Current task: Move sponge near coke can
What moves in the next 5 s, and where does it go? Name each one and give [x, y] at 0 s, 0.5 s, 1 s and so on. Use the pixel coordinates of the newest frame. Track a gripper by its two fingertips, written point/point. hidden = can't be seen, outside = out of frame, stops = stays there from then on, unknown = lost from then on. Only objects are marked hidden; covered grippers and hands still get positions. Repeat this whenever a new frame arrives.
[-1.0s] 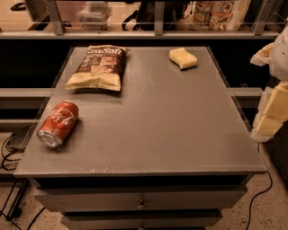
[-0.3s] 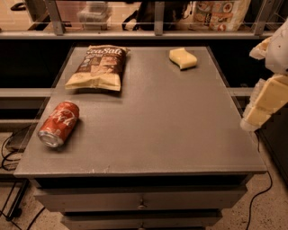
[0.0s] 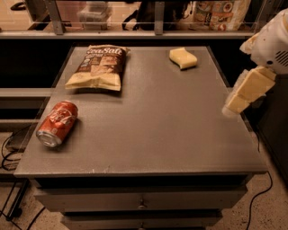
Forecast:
yellow sponge: [183, 59] [183, 59] [183, 59] [183, 59] [183, 59] [183, 59] [183, 59] [183, 59] [183, 59] [181, 57] [178, 53]
robot gripper: [229, 112]/[229, 101] [208, 95]/[210, 85] [198, 85]/[200, 75] [189, 80]/[192, 71] [181, 74]/[184, 66] [175, 69]/[179, 61] [174, 69]/[178, 60] [174, 70]/[177, 61] [174, 71]/[178, 61] [177, 66]/[179, 58] [177, 59]/[178, 53]

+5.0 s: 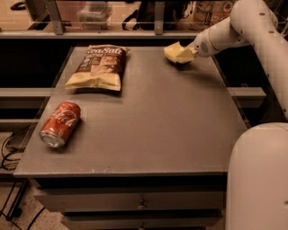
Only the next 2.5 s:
yellow sponge: [178, 53] [171, 47] [166, 43] [150, 56] [134, 69] [124, 78]
robot gripper: [177, 59]/[178, 53] [175, 53]/[174, 46] [172, 49]/[171, 41] [158, 62]/[157, 53] [145, 75]/[142, 66] [135, 84]/[133, 74]

